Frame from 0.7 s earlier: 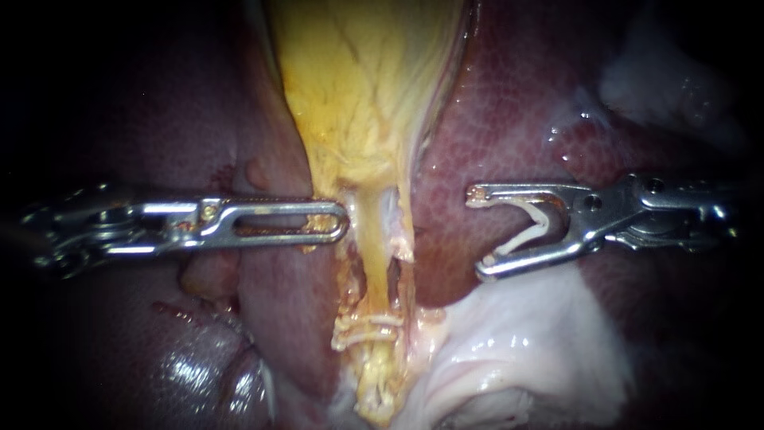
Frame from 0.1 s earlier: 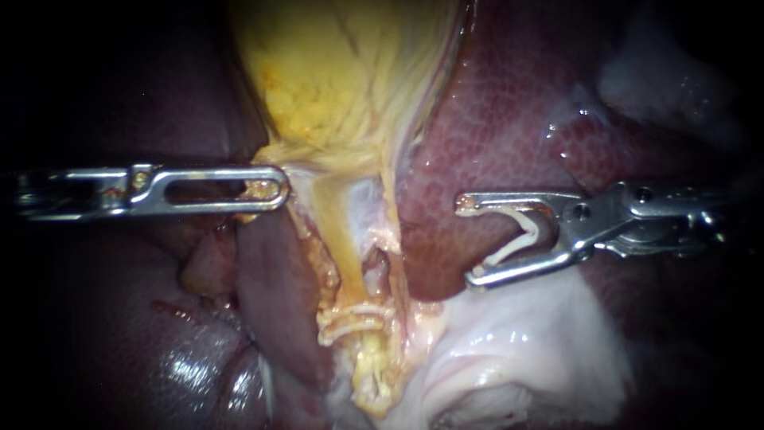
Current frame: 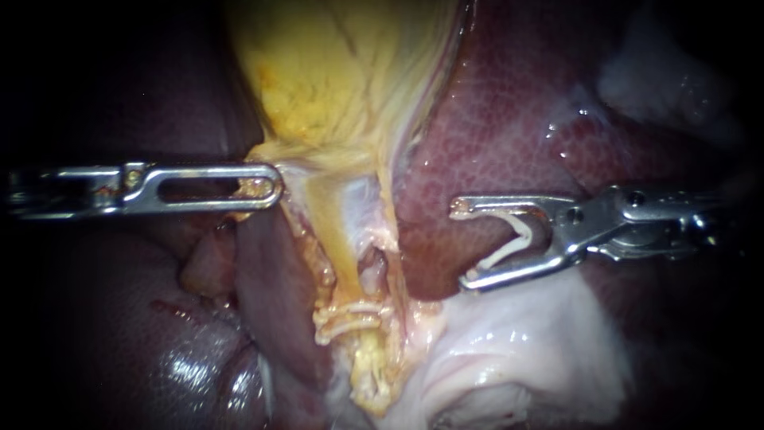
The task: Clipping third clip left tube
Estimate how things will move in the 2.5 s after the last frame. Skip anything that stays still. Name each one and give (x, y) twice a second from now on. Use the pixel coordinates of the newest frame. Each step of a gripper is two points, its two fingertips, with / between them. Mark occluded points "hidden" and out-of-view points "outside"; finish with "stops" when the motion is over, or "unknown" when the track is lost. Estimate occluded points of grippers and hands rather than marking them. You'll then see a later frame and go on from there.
white surgical clip: (500, 242) (453, 267) (405, 292) (369, 312) (350, 300) (335, 279)
right gripper: (451, 207)/(461, 284) (409, 234)/(416, 307) (366, 260)/(371, 329) (334, 282)/(337, 349) (310, 273)/(317, 336) (293, 265)/(300, 299)

